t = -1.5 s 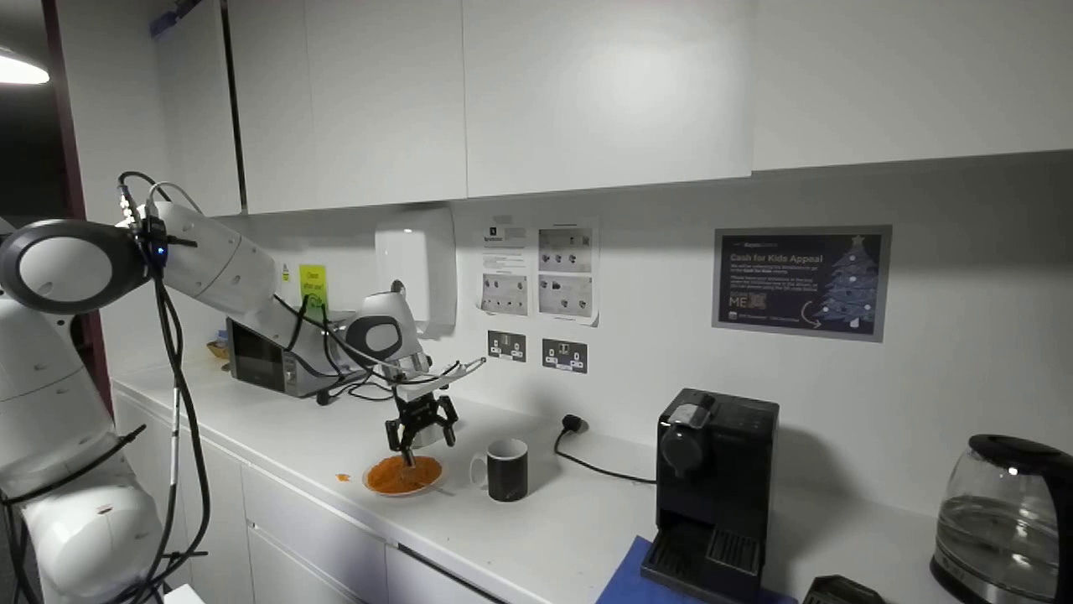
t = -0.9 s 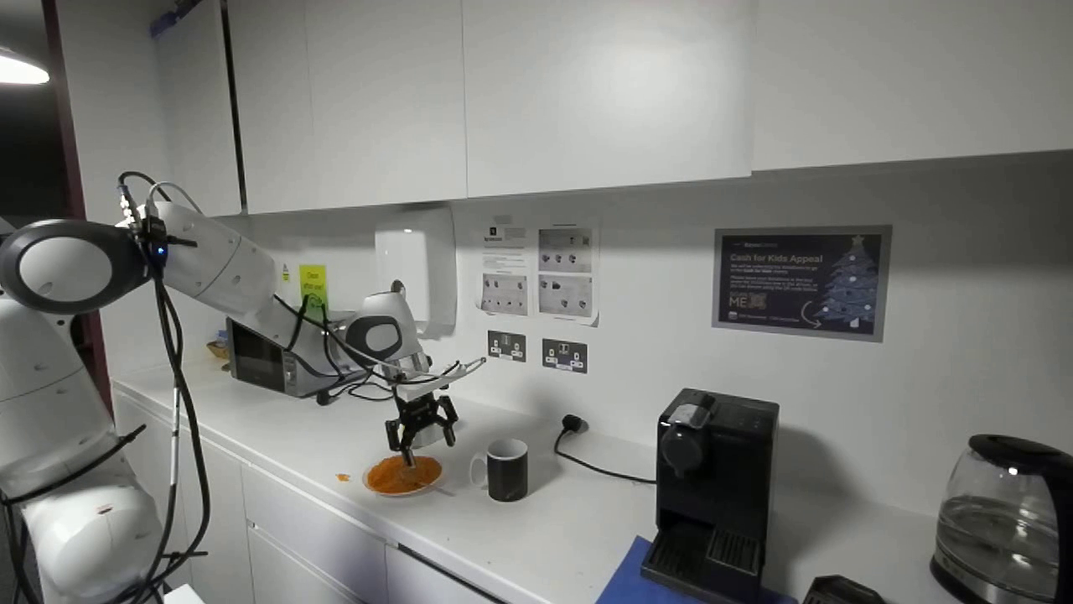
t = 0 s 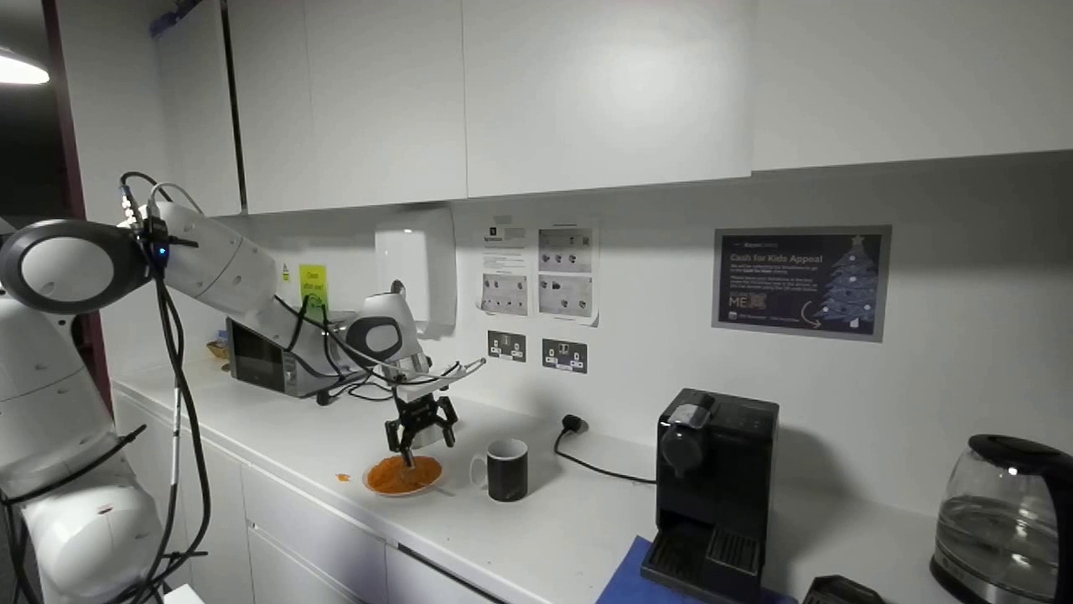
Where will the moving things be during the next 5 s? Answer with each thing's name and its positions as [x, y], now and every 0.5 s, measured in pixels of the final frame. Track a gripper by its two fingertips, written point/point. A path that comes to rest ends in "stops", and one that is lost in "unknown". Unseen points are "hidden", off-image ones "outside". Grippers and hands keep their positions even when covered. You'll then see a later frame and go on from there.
metal spoon: [426, 485] [426, 485] [426, 485] [426, 485] [426, 485] [425, 485] [419, 486] [422, 481] [424, 476] [430, 469] [443, 465]
gripper: [450, 446]/[416, 467] [451, 446]/[417, 466] [455, 451]/[423, 474] [451, 468]/[417, 489] [448, 478]/[415, 498] [442, 491]/[419, 504] [434, 498]/[429, 501] [436, 496]/[431, 499] [439, 489]/[435, 492] [451, 469]/[447, 473] [467, 454]/[464, 458]

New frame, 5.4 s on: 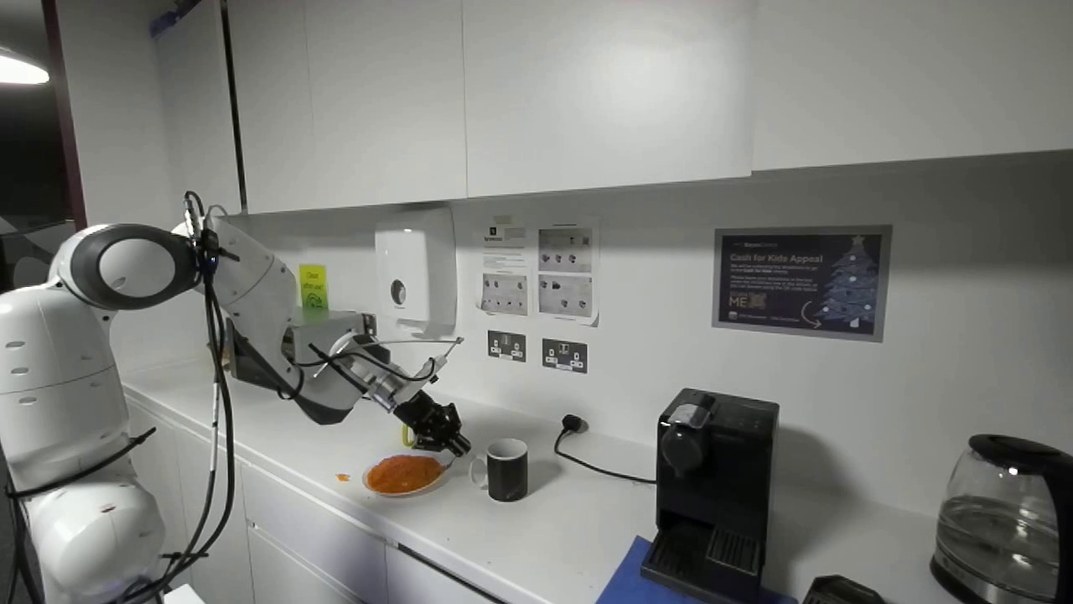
metal spoon: [448, 465] [445, 461] [444, 462] [439, 466] [432, 465] [425, 463] [418, 462] [412, 463] [407, 466] [404, 465] [406, 457]
gripper: [468, 450]/[466, 454] [458, 446]/[455, 450] [459, 444]/[457, 448] [456, 450]/[454, 454] [449, 454]/[446, 458] [445, 451]/[443, 455] [438, 450]/[435, 454] [433, 455]/[430, 459] [426, 461]/[422, 465] [423, 468]/[419, 472] [421, 469]/[416, 472]

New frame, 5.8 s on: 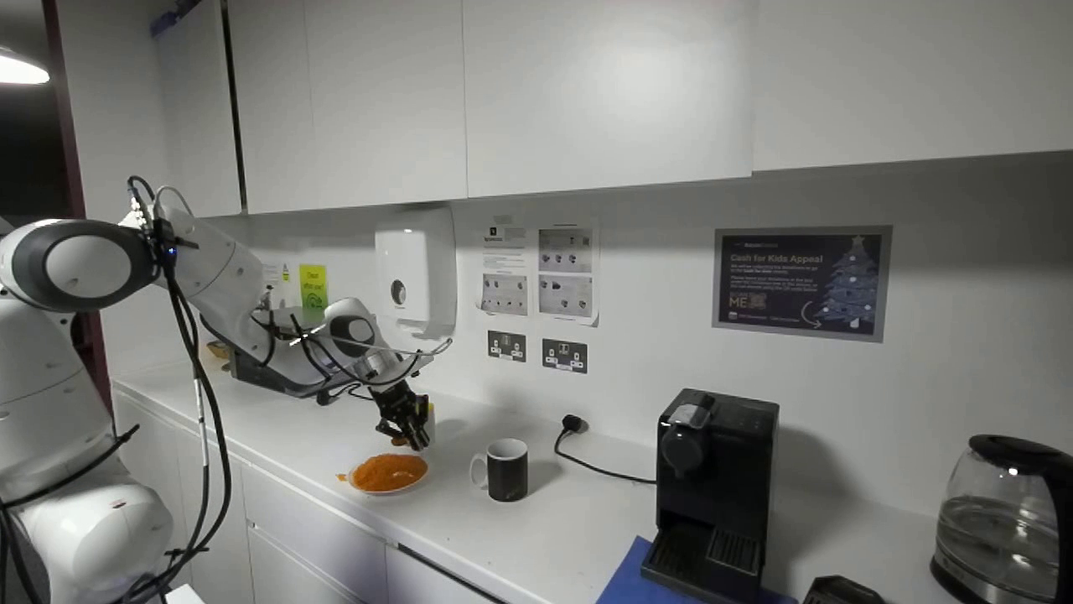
metal spoon: [407, 443] [413, 429] [414, 414] [417, 405] stops
gripper: [426, 446]/[422, 449] [430, 432]/[426, 435] [431, 415]/[428, 419] [433, 406]/[429, 409] [436, 399]/[433, 403] [438, 397]/[435, 400] [439, 397]/[435, 400] [441, 394]/[438, 398] [442, 396]/[438, 399] [440, 402]/[436, 405] [442, 406]/[438, 409]

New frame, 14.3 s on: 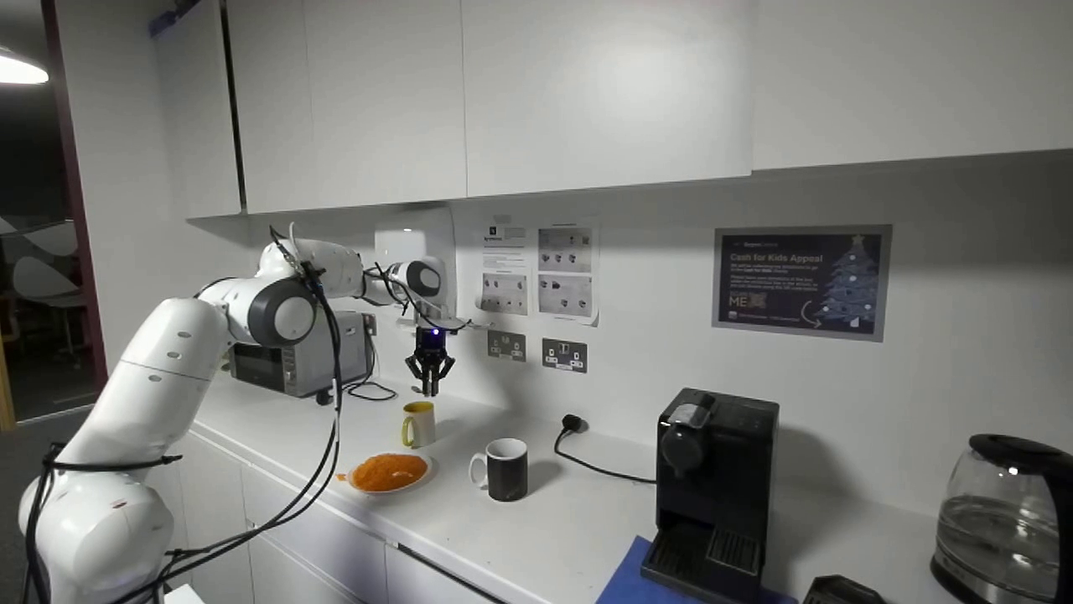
metal spoon: [422, 393] [415, 398] [407, 404] [402, 421] [400, 443] [399, 461] [399, 470] stops
gripper: [433, 397]/[429, 398] [426, 401]/[421, 401] [419, 406]/[414, 407] [416, 419]/[410, 420] [414, 441]/[408, 443] [411, 458]/[405, 460] [410, 467]/[404, 469] [408, 468]/[402, 470] stops

